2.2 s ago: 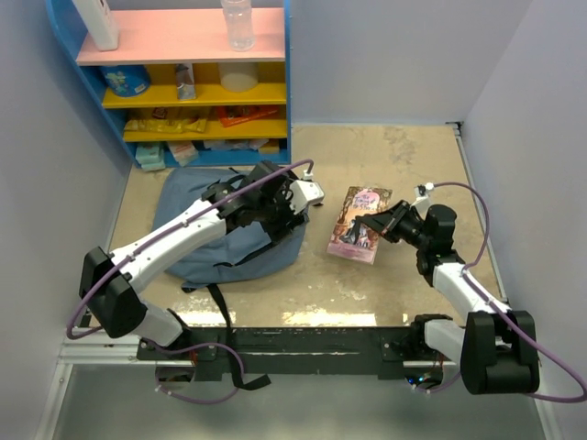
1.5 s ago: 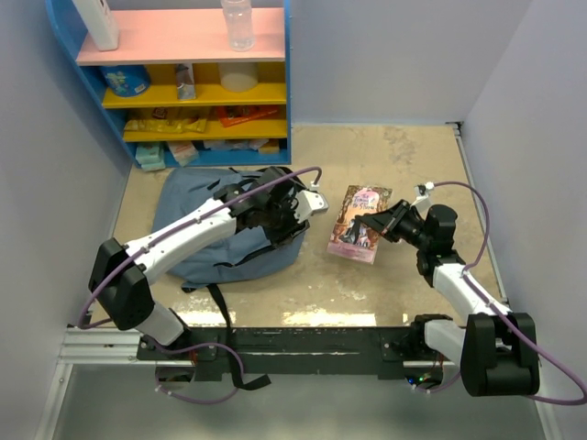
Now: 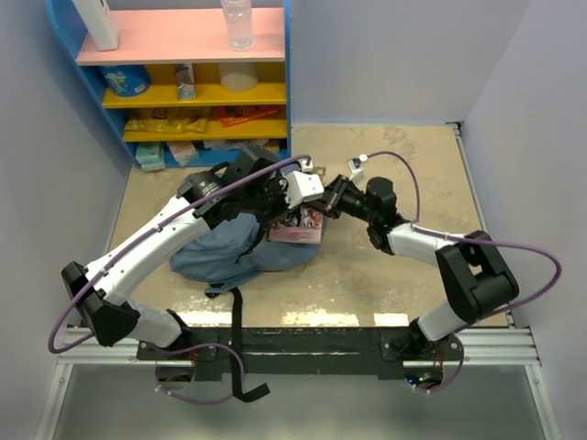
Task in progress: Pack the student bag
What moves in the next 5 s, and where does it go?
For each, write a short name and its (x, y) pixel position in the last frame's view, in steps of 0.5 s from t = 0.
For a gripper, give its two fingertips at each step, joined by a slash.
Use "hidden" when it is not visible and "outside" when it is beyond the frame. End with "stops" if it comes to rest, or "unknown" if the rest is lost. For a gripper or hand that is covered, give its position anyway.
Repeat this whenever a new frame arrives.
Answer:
pink illustrated book: (298, 206) (261, 218) (277, 218) hidden hidden hidden hidden hidden hidden hidden hidden
robot's left gripper: (286, 213)/(286, 214) (288, 220)/(288, 221) (289, 217)/(292, 232) (289, 216)/(292, 228) (288, 213)/(292, 225) (287, 212)/(291, 223) (284, 211)/(288, 221) (278, 210)/(282, 220) (263, 209)/(268, 219) (230, 218)/(235, 228) (214, 233)/(217, 246)
robot's right gripper: (300, 200)/(300, 200) (259, 213)/(259, 213) (279, 212)/(296, 221) (267, 215)/(283, 221) (263, 222)/(289, 222) (282, 222)/(295, 222) (317, 206)/(317, 206) (290, 208)/(290, 208) (302, 212)/(310, 213) (315, 226)/(337, 227) (262, 260)/(282, 261)

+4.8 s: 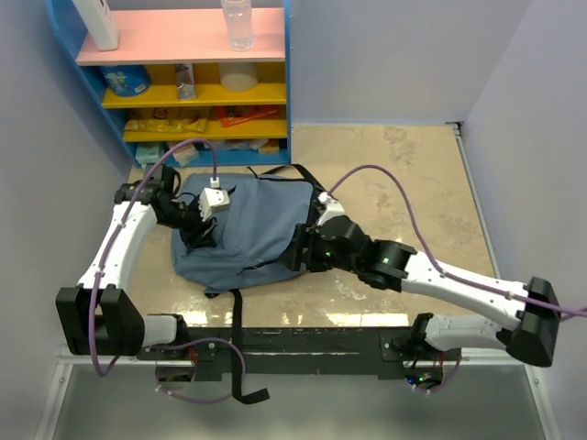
robot's left gripper: (214, 233)/(217, 244) (215, 234)/(217, 247) (215, 235)/(218, 248) (216, 236)/(219, 249) (217, 238)/(220, 252) stops
robot's right gripper: (280, 257)/(300, 257) (239, 275)/(258, 277) (232, 273)/(250, 278) (241, 269)/(250, 273) (242, 269)/(251, 273) (253, 268)/(260, 273) (233, 271)/(260, 279) (250, 291)/(272, 299) (244, 272)/(259, 280) (240, 263)/(248, 268) (245, 264)/(251, 268)

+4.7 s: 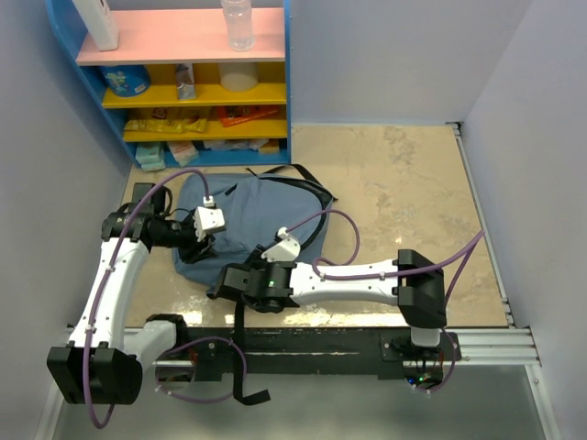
robot's left gripper: (215, 239)/(218, 254) (214, 240)/(218, 254) (212, 233)/(216, 252) (244, 260)/(242, 281) (259, 255)/(259, 275) (267, 250)/(267, 269) (271, 259)/(271, 259) (270, 257)/(270, 257) (266, 261)/(266, 261) (249, 267)/(249, 267) (232, 260)/(229, 272)
robot's right gripper: (243, 265)/(250, 270) (245, 264)/(248, 266) (264, 268)/(264, 268) (270, 264)/(270, 264) (274, 257)/(274, 257) (274, 259)/(274, 259) (283, 255)/(283, 255) (294, 240)/(294, 240) (307, 227)/(307, 227) (322, 214)/(322, 214) (323, 211)/(323, 211)

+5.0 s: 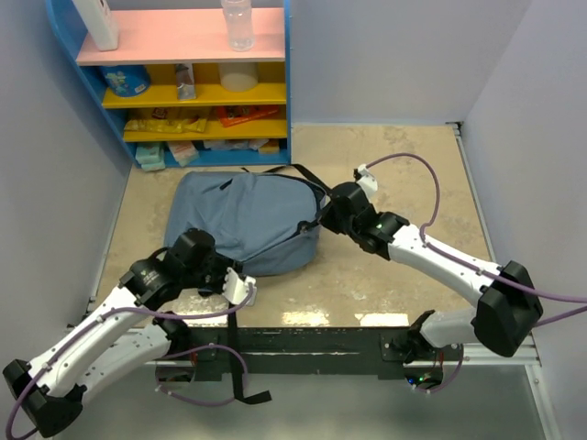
blue backpack: (243, 227) (245, 227) (247, 228) (251, 231) (255, 233) stops
robot's left gripper: (233, 262)/(231, 272) (270, 225)/(270, 260) (293, 233)/(295, 256) (280, 271)/(275, 285) (276, 262)/(266, 294) (279, 251)/(274, 285) (288, 237)/(286, 271) stops
robot's right gripper: (321, 212)/(321, 212) (309, 216)/(309, 216) (308, 233)/(308, 233) (299, 230)/(299, 230) (314, 232)/(314, 232) (302, 237)/(310, 237) (315, 227)/(327, 226) (316, 265)/(327, 266) (306, 255)/(313, 256) (316, 252)/(327, 251) (304, 256)/(321, 240)

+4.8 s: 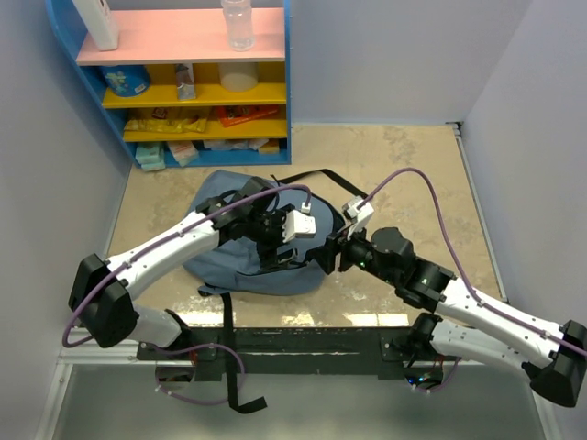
robot's left gripper: (287, 238)/(288, 266) (288, 239)/(289, 266) (286, 238)/(288, 264) (281, 234)/(284, 259) (269, 225)/(273, 253) (275, 231)/(277, 262) (287, 245)/(287, 275) (289, 261)/(289, 261) (287, 258)/(287, 258) stops
robot's right gripper: (309, 251)/(325, 240) (299, 263)/(313, 243) (293, 256)/(300, 245) (290, 253)/(296, 245) (297, 256)/(303, 249) (303, 252)/(303, 252) (305, 255)/(307, 252) (306, 250)/(319, 243) (313, 266)/(324, 262) (313, 269)/(320, 265) (315, 260)/(315, 260)

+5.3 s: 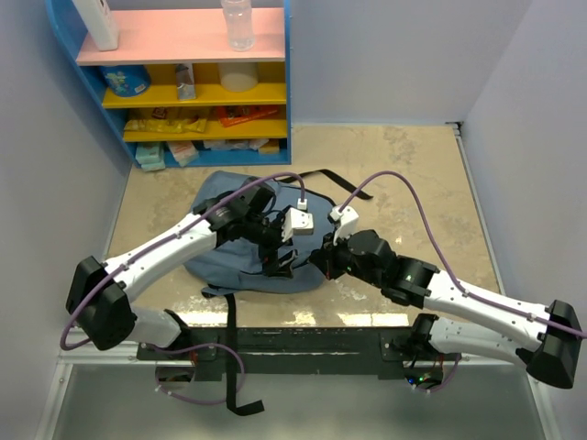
robot's left gripper: (292, 246)/(293, 276) (292, 254)/(292, 281) (294, 267)/(294, 268) (295, 269)/(293, 280) (289, 258)/(284, 292) (310, 268)/(301, 303) (314, 259)/(310, 294) (316, 256)/(313, 291) (317, 260)/(314, 294) (318, 275)/(318, 275) (317, 278)/(317, 278)
robot's right gripper: (311, 257)/(311, 257) (316, 257)/(316, 257) (325, 254)/(325, 254) (327, 244)/(327, 244) (337, 249)/(337, 249) (333, 252)/(333, 252) (336, 254)/(336, 254) stops

